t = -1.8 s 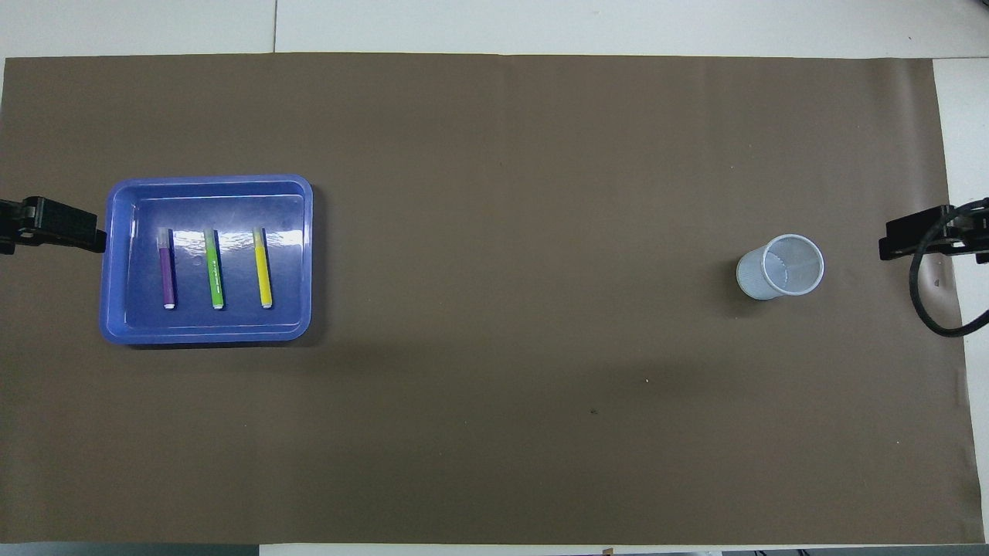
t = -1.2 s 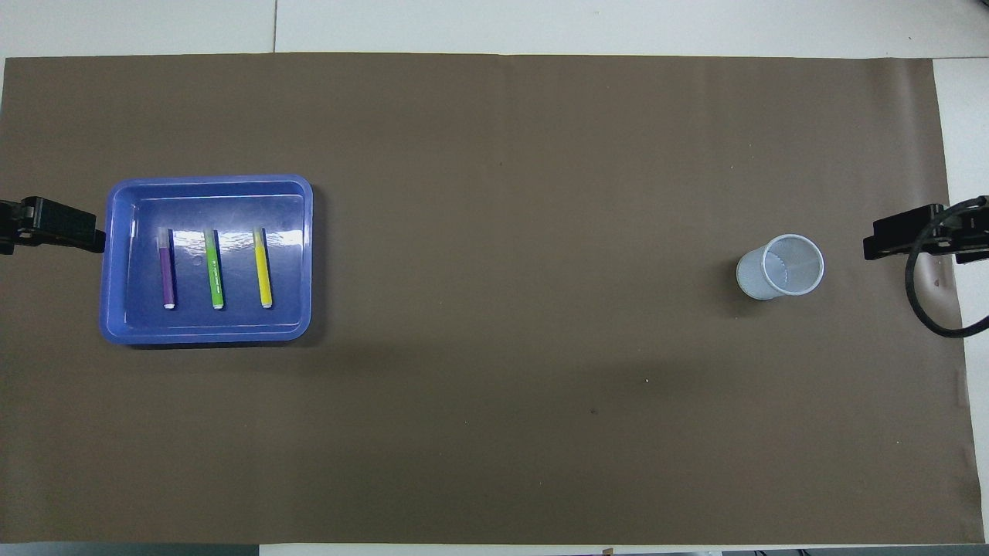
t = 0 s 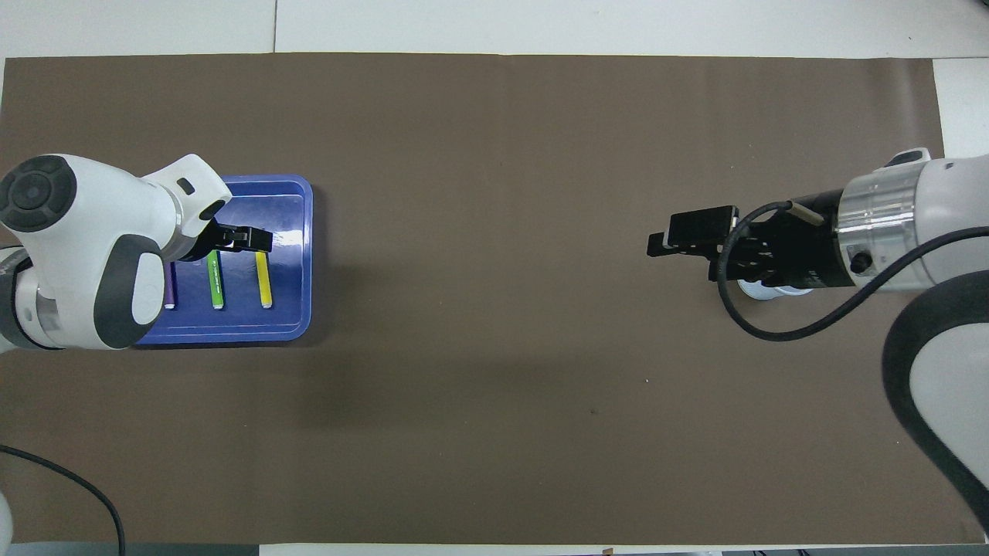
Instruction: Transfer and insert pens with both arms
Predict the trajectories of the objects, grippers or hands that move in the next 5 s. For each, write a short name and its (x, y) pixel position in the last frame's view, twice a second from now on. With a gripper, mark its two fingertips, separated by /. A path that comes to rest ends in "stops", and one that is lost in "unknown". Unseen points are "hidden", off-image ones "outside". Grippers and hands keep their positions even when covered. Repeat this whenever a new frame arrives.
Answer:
yellow pen: (263, 267) (262, 267) (255, 268) (248, 265) (246, 264) (321, 261) (396, 258) (460, 258) (473, 263) stops
robot's left gripper: (262, 243)/(205, 240) (275, 260)/(235, 258) (264, 262)/(253, 262) (249, 258)/(238, 259) (243, 237)/(233, 244) (339, 219)/(332, 231) (411, 231)/(406, 244) (448, 243)/(444, 257) (460, 247)/(456, 260) (460, 244)/(455, 258) (461, 234)/(450, 265)
robot's right gripper: (710, 270)/(653, 246) (661, 290)/(611, 260) (631, 307)/(576, 278) (629, 303)/(575, 273) (595, 297)/(547, 262) (549, 297)/(505, 260) (522, 284)/(493, 242) (518, 286)/(490, 247) (510, 282)/(487, 251) (495, 270)/(489, 262) (494, 271)/(488, 263)

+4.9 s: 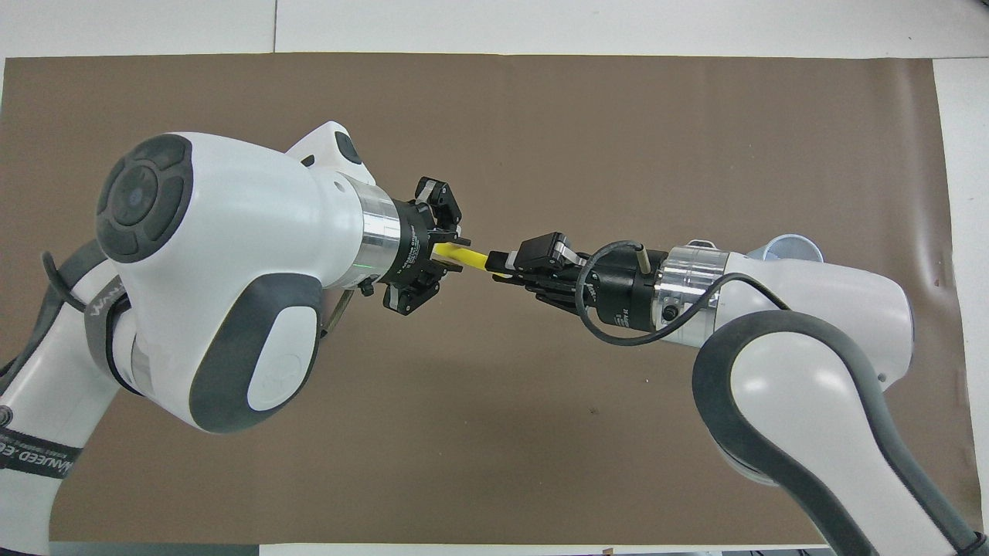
yellow pen: (471, 258) (521, 263) (715, 259) (822, 251) (817, 263) (797, 274) (785, 283) (787, 284) (787, 284) (787, 284) hidden
green pen: hidden hidden (213, 269) (213, 269) (213, 269) (215, 270) (221, 268) (255, 252) (362, 229) (477, 223) (522, 237)
robot's left gripper: (460, 241)/(454, 260) (412, 189)/(374, 252) (320, 213)/(265, 243) (234, 245)/(179, 253) (228, 253)/(178, 255) (219, 258)/(201, 259) (222, 257)/(213, 259) (244, 229)/(234, 234) (352, 206)/(347, 216) (463, 209)/(460, 221) (509, 224)/(505, 236)
robot's right gripper: (495, 270)/(489, 262) (543, 271)/(535, 266) (754, 256)/(742, 260) (861, 244)/(847, 252) (850, 258)/(838, 265) (824, 271)/(813, 278) (832, 264)/(792, 285) (810, 246)/(759, 265) (717, 258)/(679, 239) (621, 257)/(587, 225) (574, 260)/(545, 228)

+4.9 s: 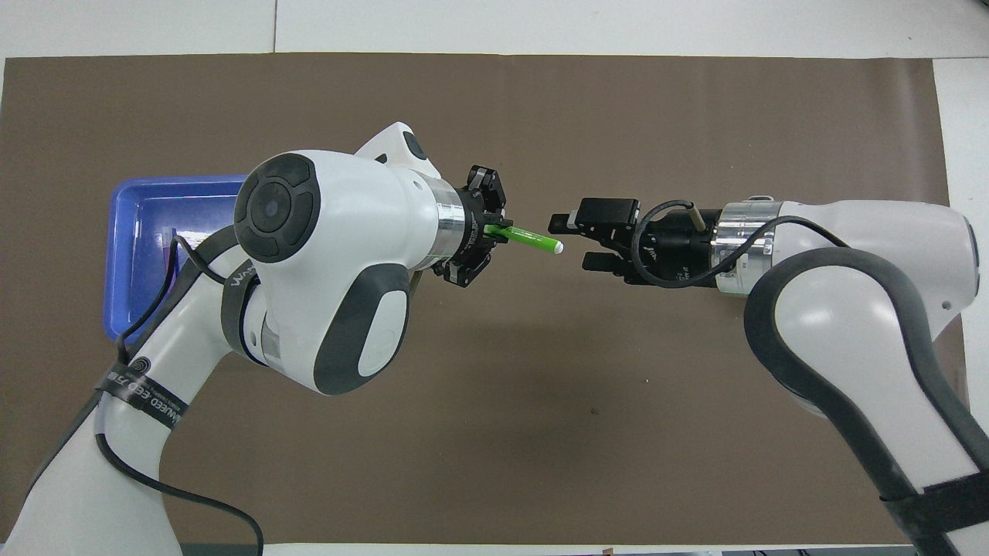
green pen: (519, 236) (532, 240) (535, 240) (535, 240) (573, 240) (694, 243) (817, 242) (809, 268) (798, 275) stops
robot's left gripper: (505, 221)/(501, 234) (516, 225)/(512, 237) (519, 226)/(516, 238) (518, 225)/(515, 237) (501, 201)/(483, 242) (388, 199)/(340, 235) (254, 228)/(200, 237) (189, 238)/(134, 241) (186, 249)/(152, 252) (177, 257)/(167, 258) (167, 235)/(157, 239)
robot's right gripper: (580, 260)/(550, 226) (569, 257)/(545, 230) (562, 260)/(539, 235) (553, 256)/(546, 247) (556, 256)/(550, 249) (702, 259)/(693, 257) (865, 243)/(853, 249) (846, 268)/(834, 273) (853, 259)/(820, 275) (811, 251)/(760, 264) (668, 247)/(627, 218)

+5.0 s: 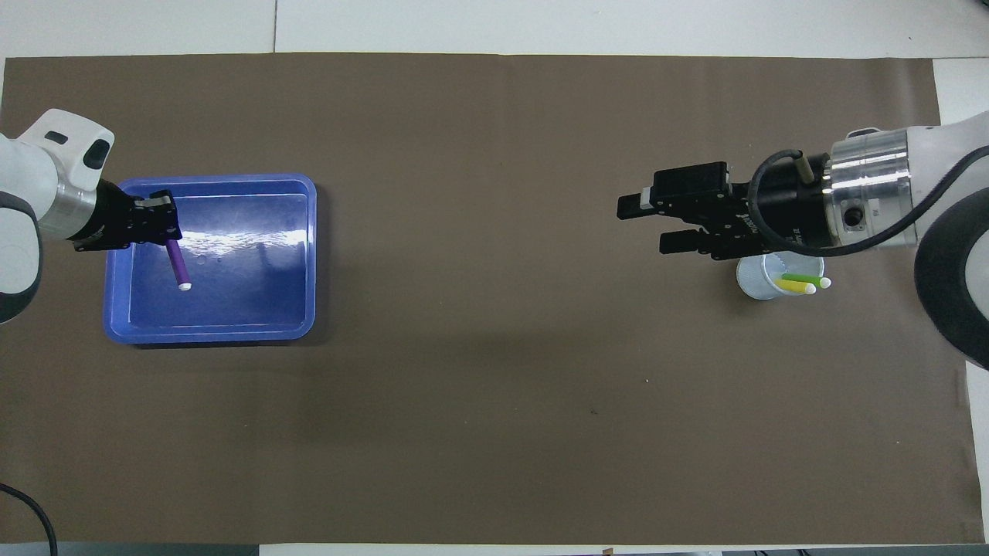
purple pen: (175, 255) (294, 227) (405, 215) (432, 225) (456, 237) (471, 242) (469, 238) (578, 242) (757, 256) (813, 262) (797, 262)
robot's left gripper: (173, 232)/(162, 236) (286, 206)/(279, 215) (395, 197)/(390, 209) (449, 214)/(444, 226) (462, 227)/(457, 239) (458, 226)/(453, 237) (464, 222)/(443, 258) (362, 243)/(306, 283) (206, 259)/(144, 277) (101, 237)/(31, 250) (79, 225)/outside
robot's right gripper: (660, 243)/(621, 211) (560, 237)/(532, 186) (515, 266)/(490, 222) (501, 266)/(478, 231) (497, 264)/(480, 236) (491, 258)/(485, 249) (490, 254)/(484, 244) (596, 249)/(587, 243) (827, 252)/(814, 255) (846, 255)/(832, 261) (858, 259)/(827, 272)

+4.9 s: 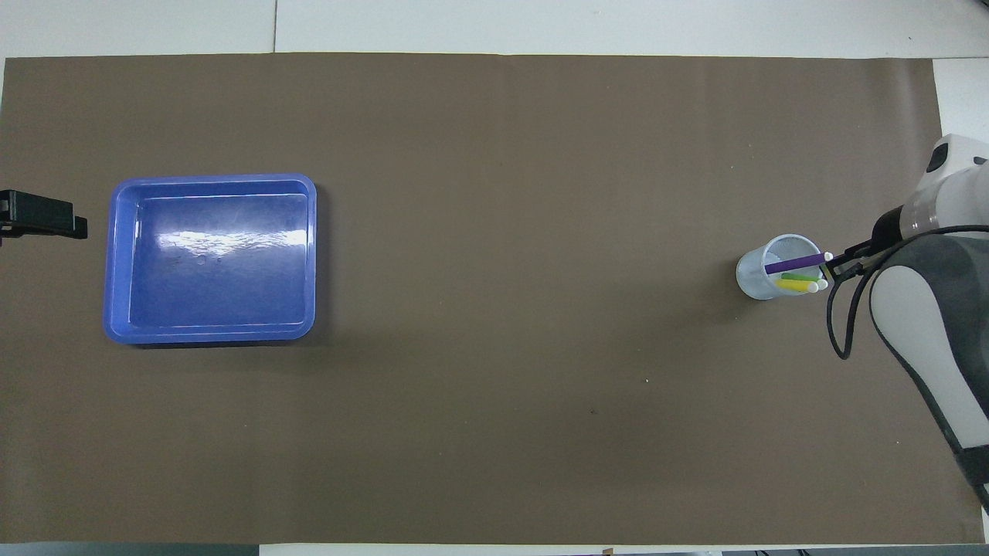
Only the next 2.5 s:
yellow pen: (787, 284) (772, 272) (776, 255) stops
green pen: (797, 278) (775, 279) stops
robot's left gripper: (78, 227)/outside (86, 224)/(4, 229) (103, 233)/(21, 235) (106, 244)/(26, 246) stops
robot's right gripper: (848, 262)/(826, 271) (962, 240)/(883, 266) outside/(917, 267) outside/(909, 266) outside/(904, 262) outside/(918, 260)

